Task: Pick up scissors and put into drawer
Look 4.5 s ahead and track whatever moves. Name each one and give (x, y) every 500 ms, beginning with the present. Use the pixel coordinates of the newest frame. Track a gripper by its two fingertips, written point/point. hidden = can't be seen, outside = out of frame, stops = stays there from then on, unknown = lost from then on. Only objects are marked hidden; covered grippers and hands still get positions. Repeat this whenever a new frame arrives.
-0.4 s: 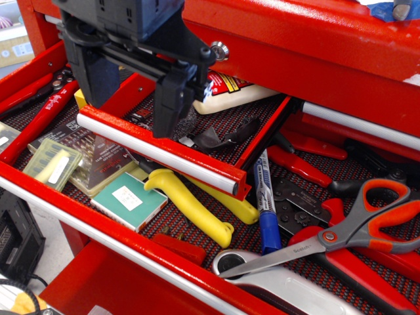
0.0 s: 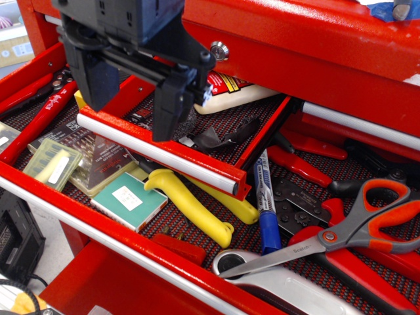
grey and orange scissors: (350, 230) (350, 230) (350, 230) (350, 230) (352, 231) (355, 232) (360, 230) (350, 200) (316, 150) (255, 91)
black robot gripper: (97, 110)/(161, 140) (168, 146)/(228, 180) (239, 182)/(294, 219) (310, 218)/(361, 259) (320, 240)/(369, 281) (311, 246)/(355, 287) (322, 247)/(354, 273) (311, 220)/(338, 240) (265, 171)/(291, 191) (197, 104)/(218, 127)

